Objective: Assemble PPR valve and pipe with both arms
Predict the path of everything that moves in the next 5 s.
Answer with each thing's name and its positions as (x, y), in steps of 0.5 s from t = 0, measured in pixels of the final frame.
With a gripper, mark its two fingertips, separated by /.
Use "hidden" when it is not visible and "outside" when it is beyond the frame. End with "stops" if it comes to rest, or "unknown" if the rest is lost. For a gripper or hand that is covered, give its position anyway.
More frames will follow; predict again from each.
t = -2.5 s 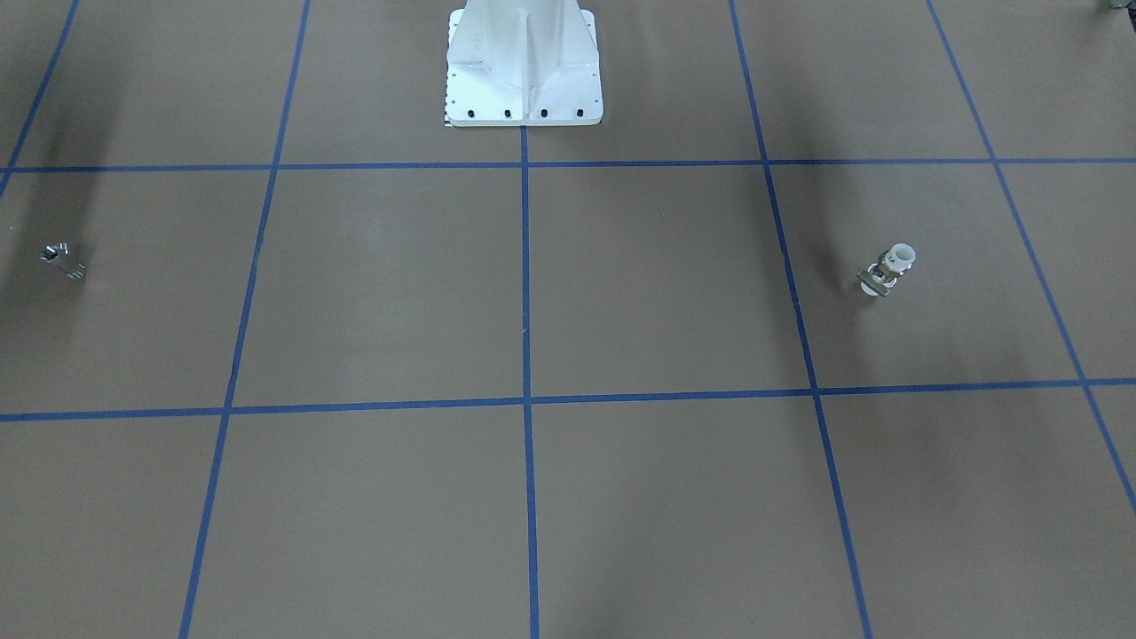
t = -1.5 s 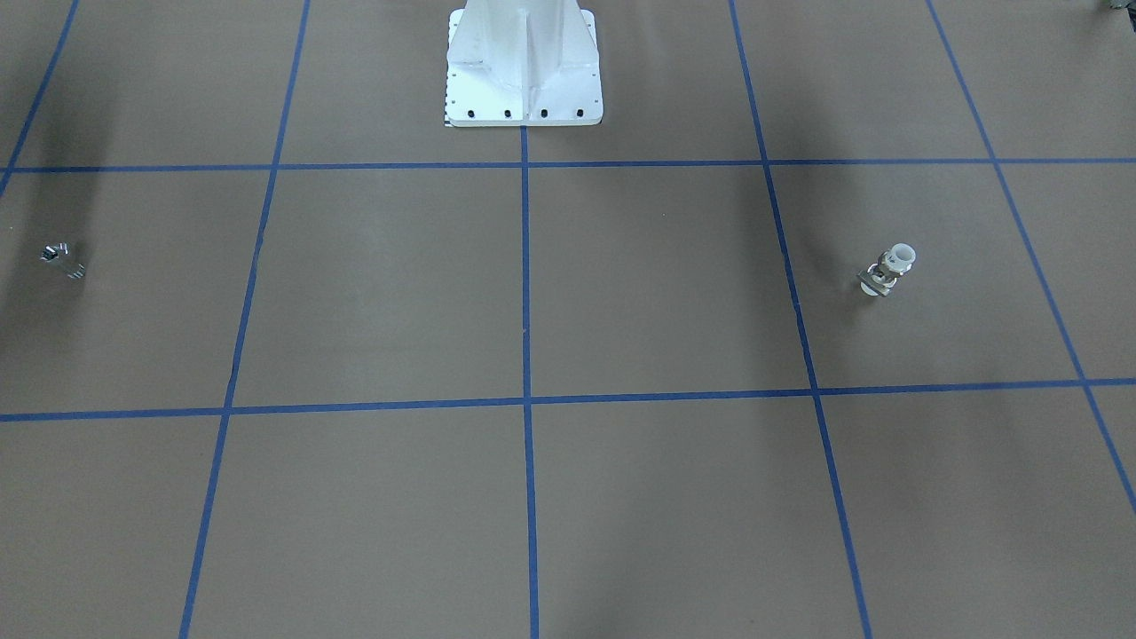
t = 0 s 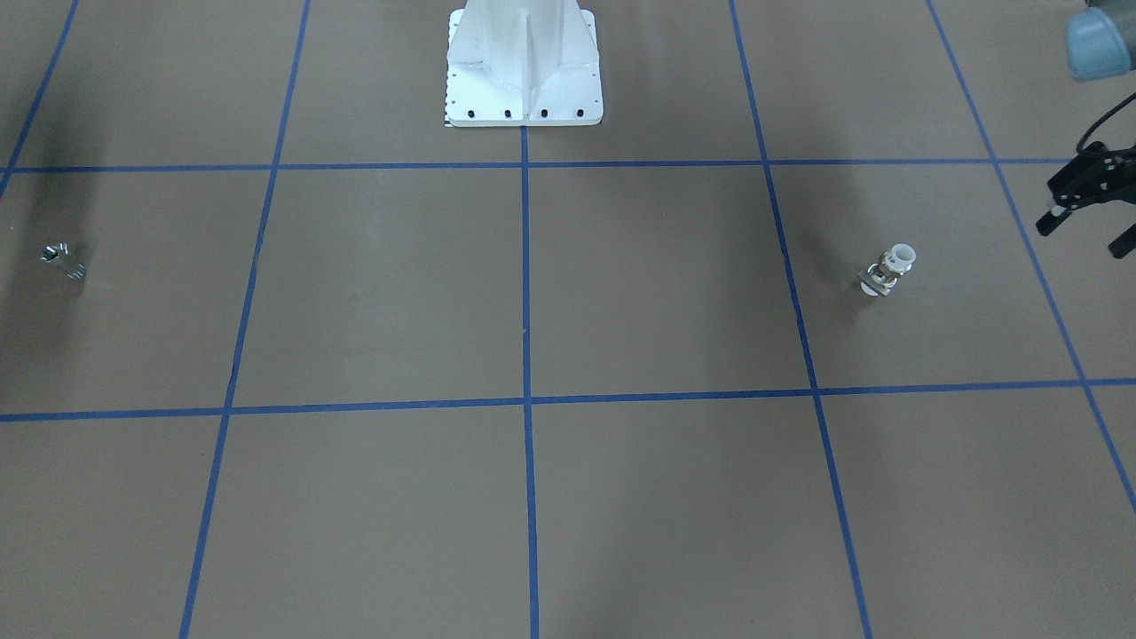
white PPR valve: (887, 270) (887, 270) (887, 270) (887, 270) (887, 270) (884, 270) (840, 282) (703, 280) (592, 283) (558, 298) (525, 313)
robot's left gripper: (1105, 254)/(1037, 233) (977, 262)/(917, 242) (932, 270)/(872, 256) (923, 271)/(865, 257) (912, 273)/(868, 263) (899, 272)/(871, 265) (856, 283)/(827, 279) (733, 278)/(702, 278) (585, 281)/(555, 286) (535, 308)/(504, 314) (538, 313)/(507, 318)

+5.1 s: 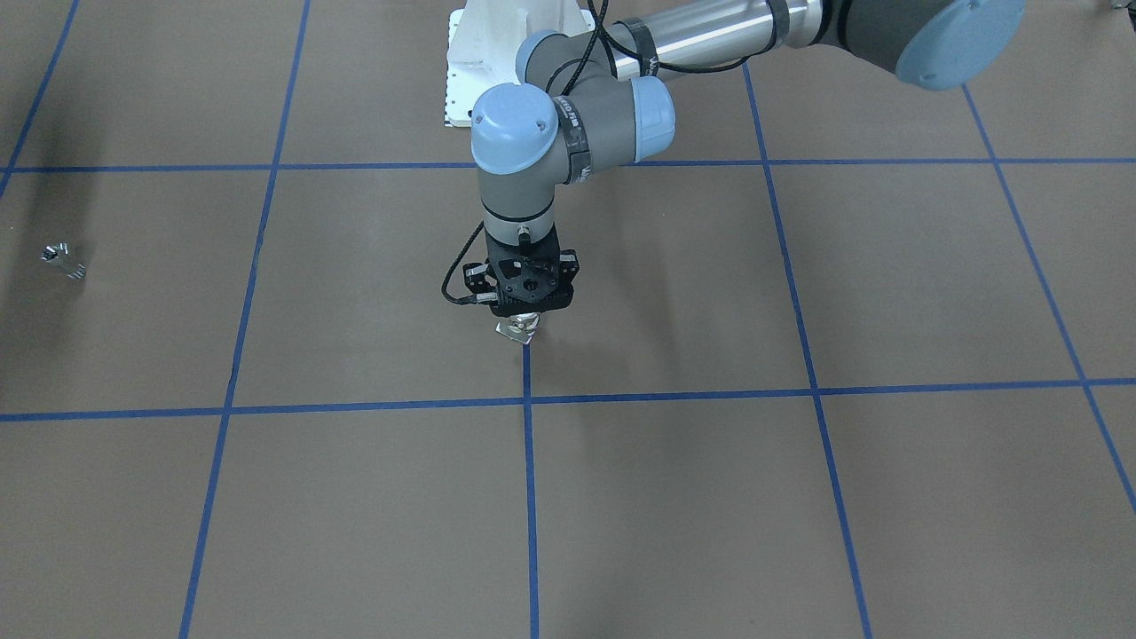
robot's left gripper: (538, 313)/(508, 318) (543, 311)/(499, 316) (548, 301)/(483, 306) (606, 272)/(537, 270) (811, 263)/(732, 247) (1113, 263)/(1019, 239) outside outside stops
robot's right gripper: outside outside outside outside outside outside outside (13, 238)/outside (62, 248)/outside (80, 257)/(13, 269) (85, 258)/(33, 269)

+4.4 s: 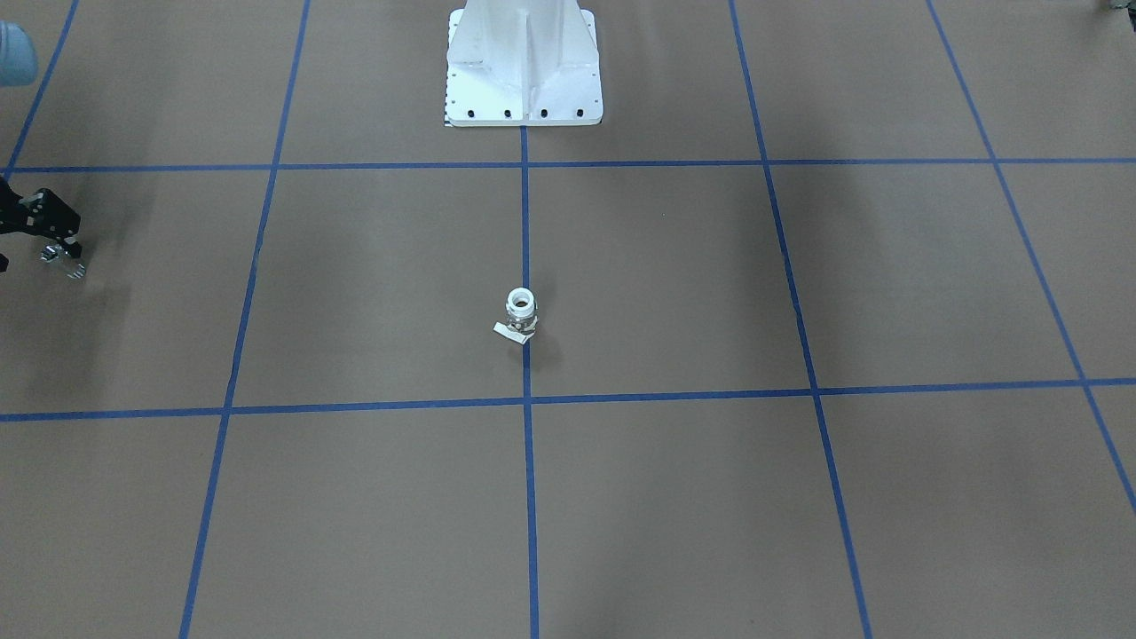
small metal pipe fitting: (62, 261) (62, 261) (72, 264) (100, 272) (129, 281) (212, 283) (334, 280) (456, 278) (511, 279) (515, 282) (518, 286)
robot's right gripper: (78, 257)/(10, 269) (84, 258)/(31, 269) (77, 264)/(57, 268) (95, 270)/(76, 275) (129, 287)/(108, 291) (222, 286)/(199, 290) (384, 284)/(361, 283) (481, 292)/(461, 284) (520, 283)/(502, 274) (522, 290)/(505, 280) (523, 300)/(506, 291)

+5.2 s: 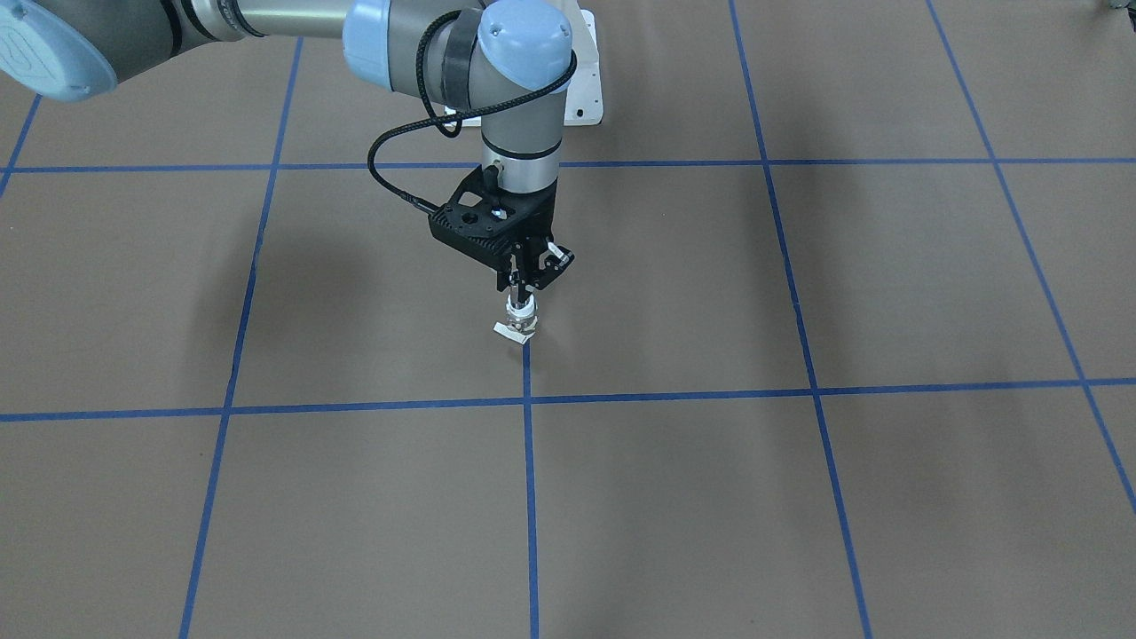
robot's right gripper: (522, 300)/(505, 291) (522, 299)/(505, 290) (523, 298)/(506, 289) (534, 300)/(492, 282) (541, 301)/(476, 277) (434, 338)/(356, 321) (188, 354)/(95, 357) (12, 331)/outside outside outside outside

